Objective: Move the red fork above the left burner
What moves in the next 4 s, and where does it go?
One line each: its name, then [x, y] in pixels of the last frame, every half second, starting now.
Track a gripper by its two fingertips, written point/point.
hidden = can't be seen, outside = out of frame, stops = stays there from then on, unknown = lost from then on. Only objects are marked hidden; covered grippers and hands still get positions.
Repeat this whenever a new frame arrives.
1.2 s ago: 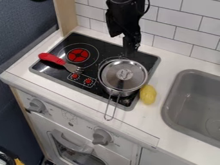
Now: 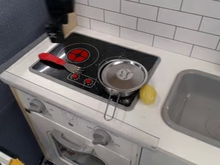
red-handled fork: [60, 62] [60, 62] [60, 62] [60, 62] [61, 62] [63, 57] [72, 39] [81, 38] [85, 42]
black robot gripper: [58, 43]/[61, 33] [45, 53]/[50, 42] [46, 62]/[52, 51] [48, 67]/[55, 56] [49, 66]/[54, 58] [51, 60]/[54, 55] [61, 42]/[64, 38] [71, 40]/[74, 36] [75, 44]/[78, 40]

